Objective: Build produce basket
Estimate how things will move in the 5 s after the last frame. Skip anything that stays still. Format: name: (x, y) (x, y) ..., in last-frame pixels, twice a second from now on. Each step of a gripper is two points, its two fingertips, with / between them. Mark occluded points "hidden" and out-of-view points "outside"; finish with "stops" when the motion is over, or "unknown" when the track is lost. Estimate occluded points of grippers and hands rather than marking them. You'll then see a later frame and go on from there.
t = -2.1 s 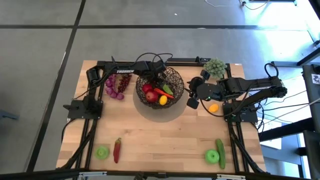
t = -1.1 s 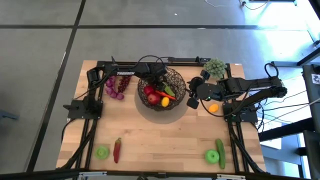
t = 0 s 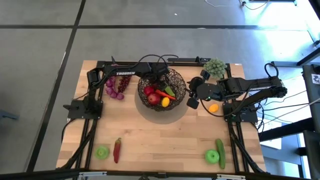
robot's left gripper: (154, 78)/(162, 85) (155, 78)/(163, 86) (154, 79)/(162, 89) (147, 97)/(154, 109) (143, 116)/(149, 129) (131, 135)/(143, 144) (122, 144)/(136, 150) (113, 141)/(127, 144) (115, 140)/(127, 142) (113, 143)/(126, 146) (113, 145)/(124, 152)
robot's right gripper: (185, 89)/(187, 83) (185, 89)/(187, 83) (185, 89)/(187, 83) (185, 89)/(187, 83) (185, 89)/(187, 83) (185, 89)/(187, 83) (180, 102)/(181, 96) (179, 106)/(179, 100) stops

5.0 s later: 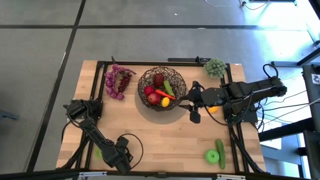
robot's left gripper: (113, 145)/(124, 152) (116, 146)/(126, 154) (117, 147)/(126, 157) (117, 148)/(126, 157) (116, 149)/(124, 160) (116, 151)/(124, 161) (117, 153)/(124, 164) (115, 153)/(122, 163) (116, 154)/(122, 162) (118, 154)/(122, 160) (118, 154)/(122, 159)

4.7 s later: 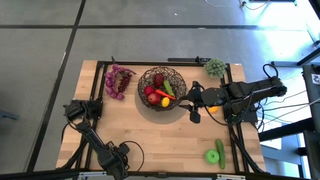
red chili pepper: hidden hidden hidden hidden hidden hidden (162, 88) (166, 82) (172, 86) (174, 88) (174, 88)
robot's left gripper: (118, 153)/(122, 159) (118, 154)/(121, 159) (118, 156)/(120, 159) (121, 155)/(123, 158) (131, 145)/(133, 148) (146, 120)/(149, 122) (162, 89)/(164, 90) (169, 82)/(171, 82) (178, 82)/(180, 82) stops
robot's right gripper: (179, 106)/(179, 100) (179, 106)/(179, 100) (179, 106)/(179, 100) (178, 106)/(178, 100) (181, 95)/(183, 89) (184, 95)/(186, 89) (183, 89)/(186, 83) (185, 79)/(188, 74) (185, 76)/(189, 71) stops

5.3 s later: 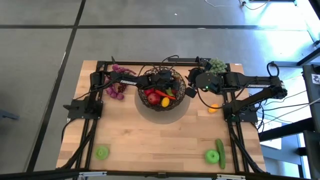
robot's left gripper: (177, 83)/(179, 83) (177, 83)/(180, 84) (177, 84)/(181, 85) (177, 83)/(180, 84) (174, 76)/(177, 79) (162, 79)/(165, 83) (137, 87)/(141, 90) (116, 78)/(122, 79) (113, 71)/(118, 72) stops
robot's right gripper: (185, 76)/(189, 71) (185, 76)/(189, 71) (185, 76)/(189, 71) (185, 78)/(188, 72) (185, 80)/(187, 75) (195, 88)/(195, 82) (199, 93)/(200, 88) (193, 94)/(194, 88) stops

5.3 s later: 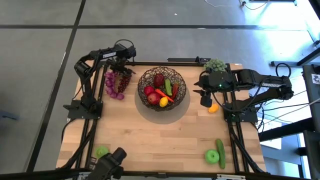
large purple grape bunch: (114, 82) (114, 82) (111, 79) (115, 76) (120, 72) (132, 68) (148, 63) (153, 62) (155, 67) (153, 74) (153, 78)
robot's left gripper: (114, 73)/(118, 75) (115, 75)/(116, 75) (112, 71)/(112, 71) (110, 68)/(111, 68) (117, 66)/(117, 66) (131, 54)/(131, 54) (151, 52)/(151, 53) (154, 51)/(154, 51) (157, 57)/(158, 57) (157, 64)/(157, 65) (161, 67)/(161, 67)

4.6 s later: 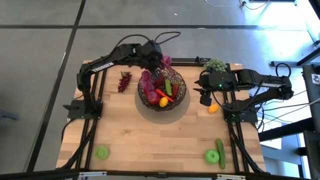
large purple grape bunch: (153, 76) (153, 79) (152, 83) (152, 85) stops
robot's left gripper: (158, 64)/(158, 65) (159, 68)/(159, 68) (157, 70)/(157, 70) (159, 74)/(160, 75) (160, 74)/(161, 76) (159, 73)/(160, 76) (157, 71)/(158, 74) (151, 73)/(152, 76) (138, 93)/(140, 96) (135, 106)/(137, 110) (136, 105)/(137, 109)
robot's right gripper: (193, 89)/(195, 83) (193, 89)/(195, 83) (193, 89)/(195, 83) (193, 89)/(195, 83) (193, 89)/(195, 83) (193, 89)/(195, 83) (193, 89)/(195, 83) (194, 90)/(195, 84) (200, 102)/(199, 96) (211, 113)/(211, 108) (202, 112)/(202, 107)

